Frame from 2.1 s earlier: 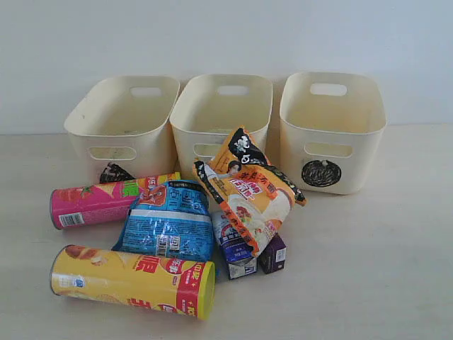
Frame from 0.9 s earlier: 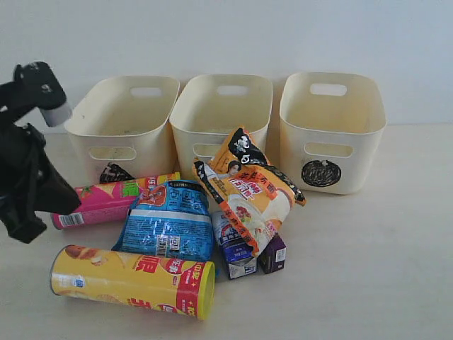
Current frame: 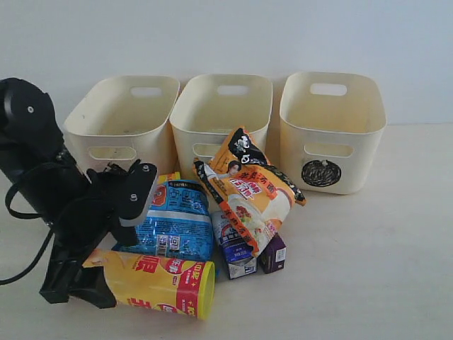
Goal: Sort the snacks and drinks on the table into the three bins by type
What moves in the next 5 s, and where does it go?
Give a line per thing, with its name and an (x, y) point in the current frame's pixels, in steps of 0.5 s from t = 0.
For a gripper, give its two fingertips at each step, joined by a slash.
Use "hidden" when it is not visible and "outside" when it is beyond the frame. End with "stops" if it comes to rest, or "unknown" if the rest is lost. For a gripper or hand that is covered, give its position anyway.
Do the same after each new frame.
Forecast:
yellow chip can: (132, 281) (132, 281) (124, 291) (125, 246) (127, 194) (121, 84) (122, 53) (131, 68) (132, 97) (138, 115) (138, 115)
robot's left gripper: (133, 250)/(113, 306) (135, 256)/(117, 310) (127, 276)/(110, 319) (107, 267)/(88, 312) (125, 193)/(131, 230) (103, 68)/(137, 81) (110, 43)/(143, 50) (120, 78)/(150, 85) (118, 94)/(148, 100) (113, 87)/(149, 95) (88, 98)/(90, 99)

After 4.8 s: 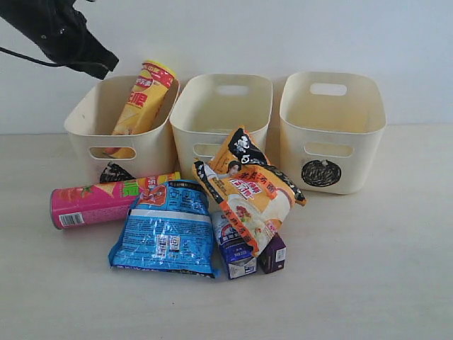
blue noodle packet: (166, 229) (166, 229) (166, 229) (166, 229) (166, 229) (166, 229) (166, 229) (166, 229) (167, 227) (171, 224) (169, 205)
orange noodle packet: (249, 191) (249, 191) (249, 191) (249, 191) (249, 191) (249, 191) (249, 191) (249, 191) (249, 191) (251, 190) (262, 193)
robot's left gripper: (104, 75)/(106, 76) (68, 178)/(69, 180) (75, 190)/(76, 233) (86, 183)/(89, 229) (84, 189)/(86, 235) (82, 167)/(111, 196) (110, 225)/(147, 224) (119, 239)/(160, 240) (144, 237)/(181, 230) (159, 239)/(180, 233) (162, 204)/(173, 199)

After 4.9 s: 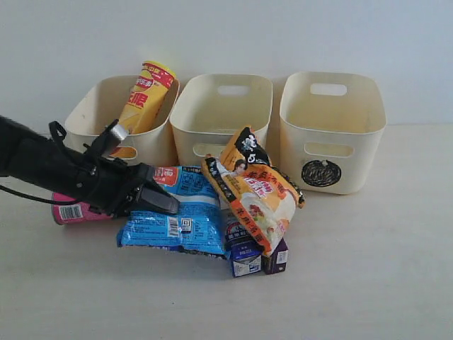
pink chip can: (116, 199) (112, 220) (106, 246) (101, 266) (102, 262) (104, 254) (109, 234) (113, 217) (116, 208) (113, 222) (110, 232)
blue noodle packet: (176, 211) (142, 182) (168, 110) (205, 78) (262, 60) (311, 50) (321, 73) (317, 105) (314, 125) stops
orange noodle packet: (255, 190) (290, 205) (292, 205) stops
robot's left gripper: (168, 214)/(179, 209) (134, 185)/(146, 180) (157, 117)/(170, 112) (195, 83)/(210, 80) (285, 64)/(303, 63) (303, 49)/(323, 49) (314, 75)/(332, 78) (298, 69)/(348, 83) (356, 57)/(359, 58) (298, 110)/(299, 111) (237, 189)/(238, 191)

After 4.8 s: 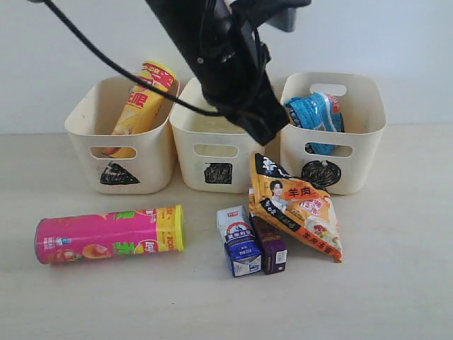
pink chip can: (110, 234) (111, 229) (112, 223) (113, 217) (113, 218) (113, 220) (111, 231) (107, 231) (109, 193) (114, 98) (113, 45)
robot's left gripper: (273, 132)/(275, 133) (150, 222)/(150, 225) (103, 211)/(94, 264) (111, 187)/(105, 251) (111, 192)/(109, 251) (114, 189)/(113, 248) (116, 207)/(114, 265) (113, 235)/(106, 272) (114, 201)/(115, 239) (123, 90)/(151, 115) (102, 26)/(136, 34)

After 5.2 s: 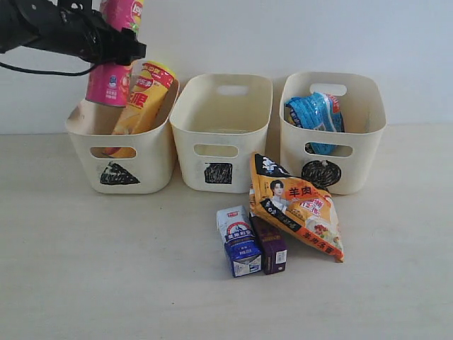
pink chip can: (118, 44) (129, 79) (140, 115) (142, 122) stops
robot's left gripper: (111, 47)/(143, 53) (114, 69)/(152, 77) (108, 64)/(153, 75) (105, 64)/(107, 65) (27, 70)/(30, 70) outside outside outside outside outside outside

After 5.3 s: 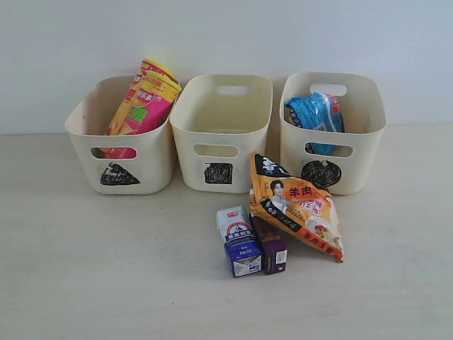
orange noodle packet: (295, 206) (295, 206) (295, 206) (295, 206) (295, 206) (295, 206) (295, 206) (295, 206) (295, 206) (298, 205) (309, 202)
robot's right gripper: outside outside outside outside (439, 136)/(440, 136) (357, 243)/(357, 243) (315, 273)/(331, 240) (312, 250)/(353, 194) (297, 241)/(335, 188) (289, 229)/(316, 190) (301, 219)/(318, 197)

